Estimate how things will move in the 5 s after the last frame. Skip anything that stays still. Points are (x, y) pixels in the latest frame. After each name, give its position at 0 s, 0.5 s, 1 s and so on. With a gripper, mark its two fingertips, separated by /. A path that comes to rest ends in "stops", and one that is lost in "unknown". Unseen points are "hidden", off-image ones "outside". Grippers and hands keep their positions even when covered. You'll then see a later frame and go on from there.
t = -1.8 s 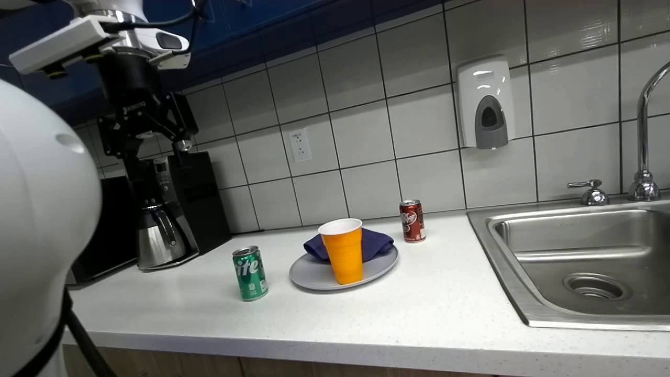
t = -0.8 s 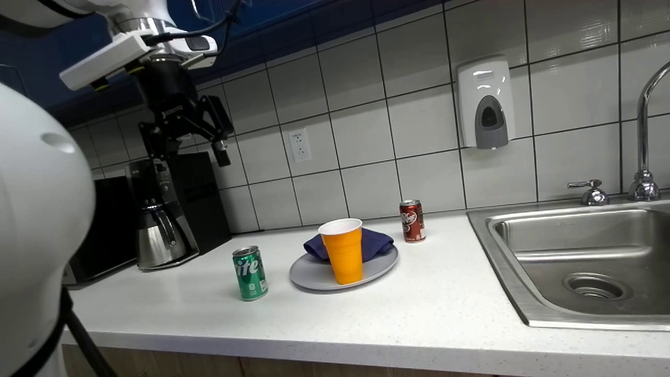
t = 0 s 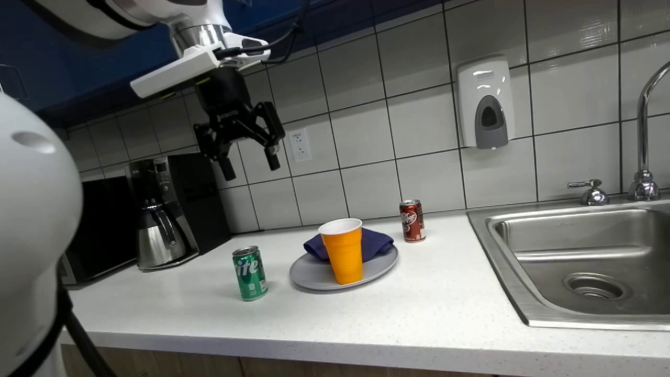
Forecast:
orange plastic cup: (343, 251) (343, 251) (343, 251) (343, 251) (343, 251) (343, 251) (343, 251) (342, 251) (339, 248) (335, 240) (329, 231)
gripper: (275, 168)/(233, 179) (303, 181)/(261, 189) (325, 191)/(285, 197) (336, 203)/(297, 207) (341, 218)/(304, 221) (342, 228)/(306, 230) (341, 232)/(305, 233) (334, 235)/(310, 236) (324, 236)/(321, 236) (319, 225)/(317, 225) (312, 215)/(309, 215)

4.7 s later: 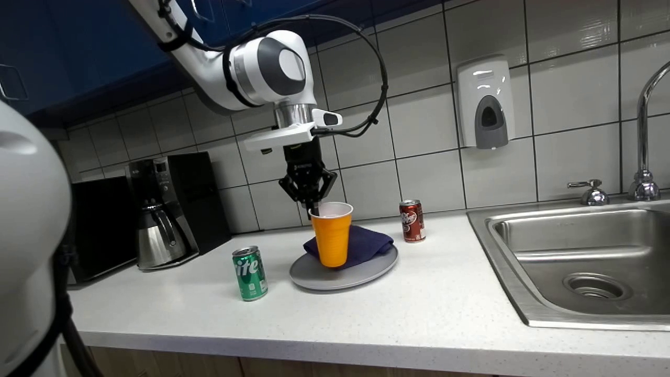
orange plastic cup: (332, 234) (327, 229) (334, 231) (351, 232) (374, 236) (392, 241) (403, 247) (412, 253) (415, 258) (416, 262) (414, 269)
gripper: (316, 219)/(313, 219) (310, 215)/(308, 215) (316, 215)/(313, 215) (331, 215)/(328, 215) (354, 216)/(351, 216) (370, 221)/(367, 221) (384, 226)/(381, 225) (392, 230)/(389, 230) (395, 237)/(392, 236) (395, 240)/(392, 240) (403, 240)/(380, 239)

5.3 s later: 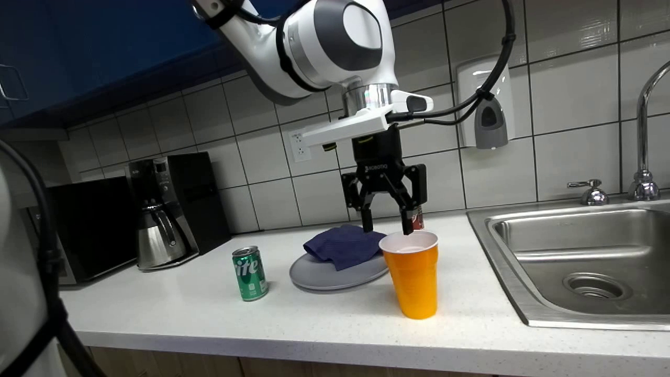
gripper: (408, 234)/(371, 233) (399, 209)/(353, 211) (375, 197)/(332, 202) (373, 197)/(330, 202) (373, 198)/(331, 203) (379, 203)/(337, 208) (391, 204)/(349, 210) (401, 205)/(360, 213) stops

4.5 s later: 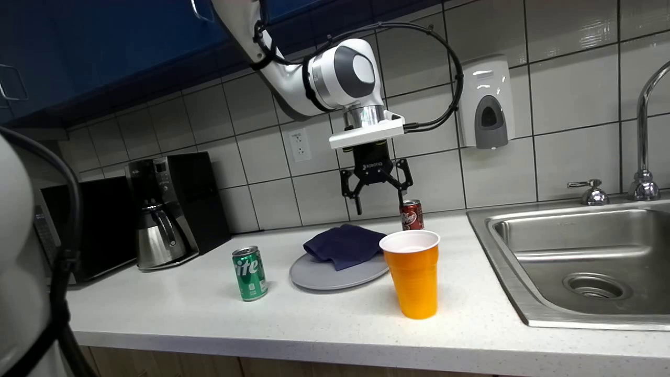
gripper: (401, 209)/(362, 215) (400, 209)/(361, 216) (384, 212)/(347, 219) (380, 218)/(345, 224) (377, 216)/(343, 223) (370, 219)/(339, 226) (366, 225)/(335, 231) (362, 230)/(331, 235) (360, 232)/(329, 237) (356, 238)/(335, 241) (349, 241)/(346, 241)

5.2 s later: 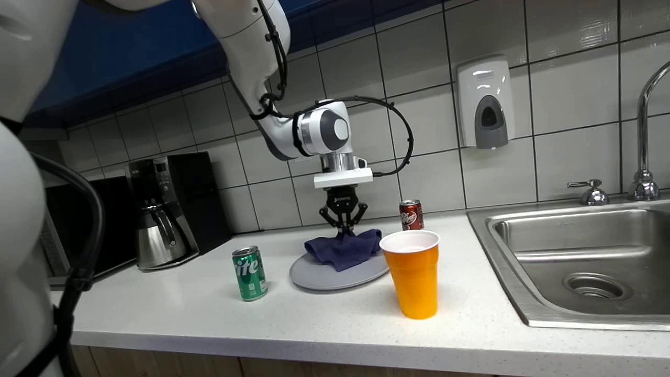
dark blue cloth: (344, 249) (337, 244) (326, 236) (323, 231) (324, 228) (327, 228) (330, 229) (333, 229) (340, 228) (346, 226) (349, 224)
gripper: (348, 240)/(346, 241) (341, 228)/(339, 228) (326, 214)/(324, 215) (321, 213)/(319, 213) (322, 208)/(320, 209) (323, 209)/(321, 210) (327, 211)/(325, 211) (334, 212)/(332, 213) (341, 210)/(339, 211) (347, 209)/(346, 209) (350, 206)/(348, 206)

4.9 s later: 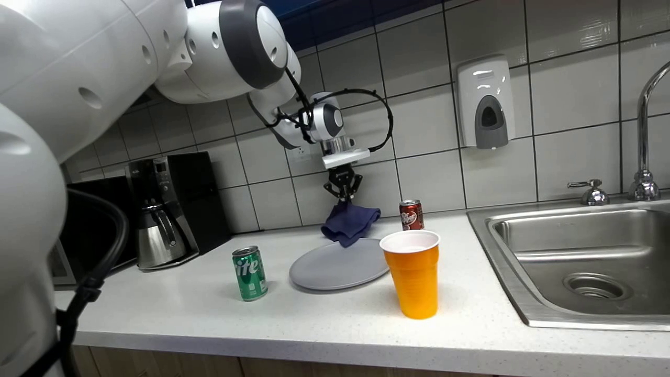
gripper: (350, 206)/(348, 207) (347, 206)/(346, 206) (342, 203)/(340, 204) (341, 201)/(339, 202) (341, 200)/(339, 201) (340, 198)/(338, 199) (340, 198)/(338, 198) (339, 197)/(338, 198) (339, 196)/(337, 197) (343, 195)/(333, 198) (347, 192)/(325, 200)

